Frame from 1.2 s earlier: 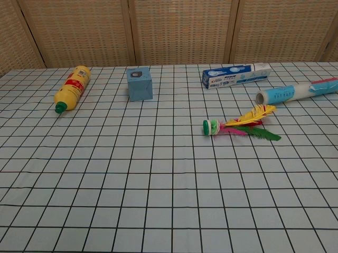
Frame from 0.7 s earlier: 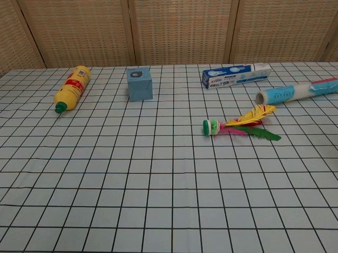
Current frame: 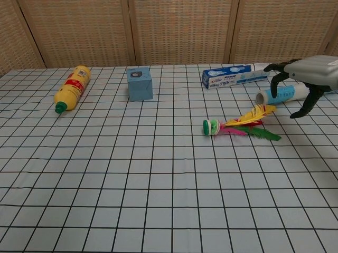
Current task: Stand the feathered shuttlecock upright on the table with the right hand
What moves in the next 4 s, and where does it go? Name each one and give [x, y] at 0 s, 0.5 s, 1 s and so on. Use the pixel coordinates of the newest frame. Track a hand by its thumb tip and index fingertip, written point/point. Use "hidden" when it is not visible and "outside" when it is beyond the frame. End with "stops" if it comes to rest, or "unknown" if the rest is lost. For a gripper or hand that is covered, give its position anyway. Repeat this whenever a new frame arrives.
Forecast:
feathered shuttlecock: [241, 125] [241, 125] [241, 125] [239, 121] [236, 104] [226, 100] [201, 106] [199, 106] [192, 104]
right robot hand: [291, 117]/[274, 98] [272, 125]/[262, 111] [266, 119]/[261, 111] [261, 112]/[259, 108] [253, 82]/[250, 79] [227, 74]/[224, 72] [204, 80]/[200, 77] [198, 90]/[145, 45] [291, 41]/[280, 0]

